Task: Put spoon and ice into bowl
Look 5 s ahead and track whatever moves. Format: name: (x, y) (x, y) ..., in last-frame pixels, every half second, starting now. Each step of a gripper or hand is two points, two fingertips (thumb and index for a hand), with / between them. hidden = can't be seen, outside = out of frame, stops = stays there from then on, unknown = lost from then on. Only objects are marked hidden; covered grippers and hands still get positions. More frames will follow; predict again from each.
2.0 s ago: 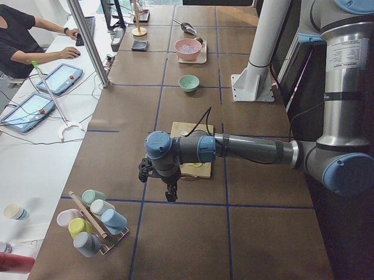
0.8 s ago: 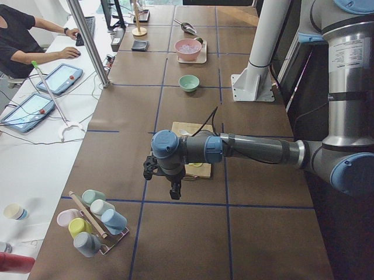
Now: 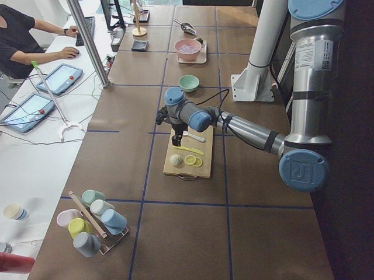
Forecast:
white plastic spoon: (192, 136) (192, 136) (192, 136) (192, 136) (192, 136) (192, 136) (192, 137) (191, 129) (189, 121) (193, 97) (193, 89)
robot's left gripper: (180, 146)/(186, 132) (186, 137)/(193, 126) (187, 138)/(194, 128) (187, 139)/(193, 130) (188, 138)/(193, 132) (188, 140)/(193, 133) (189, 139)/(192, 135) (190, 137)/(192, 136) (190, 125)/(191, 123) (193, 99)/(193, 97) (193, 84)/(193, 82)

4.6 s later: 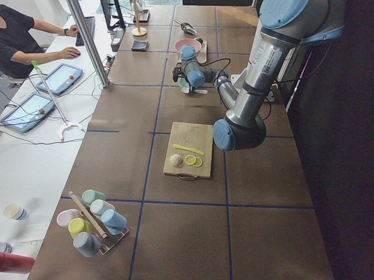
white plastic spoon: (193, 91) (193, 88) (193, 85) stops
robot's left gripper: (194, 94)/(194, 92) (192, 82)/(193, 80) (191, 81)/(191, 79) (191, 83)/(192, 77) (190, 81)/(191, 73) (187, 83)/(188, 74) (188, 90)/(188, 81) stops
robot's right gripper: (194, 3)/outside (194, 3)/outside (194, 3)/outside (194, 3)/outside (194, 4)/(191, 0) (187, 13)/(187, 9) (184, 28)/(185, 24) (185, 43)/(186, 37) (187, 49)/(187, 42) (189, 50)/(189, 44) (189, 50)/(190, 45)

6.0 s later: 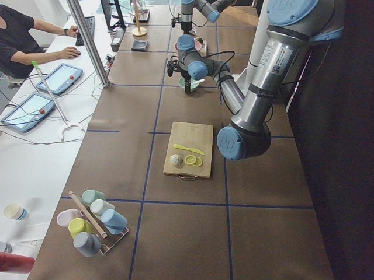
robot's left gripper: (189, 93)/(189, 83) (188, 93)/(189, 83) (189, 94)/(189, 84) (189, 94)/(190, 84) (188, 103)/(190, 92) (183, 125)/(187, 114) (172, 156)/(179, 143) (167, 188)/(174, 169) (168, 190)/(172, 169) (171, 196)/(175, 176) (178, 195)/(182, 174)
robot's right gripper: (187, 48)/(187, 46) (190, 62)/(190, 60) (188, 76)/(189, 75) (187, 79)/(190, 74) (186, 60)/(188, 55) (188, 33)/(190, 28) (190, 14)/(190, 9) (193, 5)/(192, 0) stops

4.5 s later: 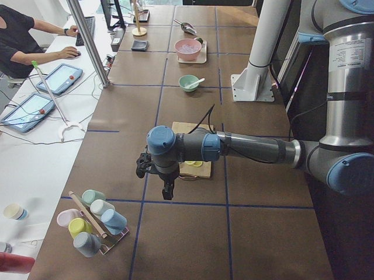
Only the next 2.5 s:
hand in image (person's right) on the left: (74, 49)/(81, 53) (73, 49)/(80, 53) (73, 48)/(79, 53) (72, 49)/(77, 51) (55, 50)/(61, 49) (14, 51)/(23, 47)
robot's left gripper: (171, 196)/(174, 175) (177, 195)/(181, 174) (181, 198)/(185, 177) stops

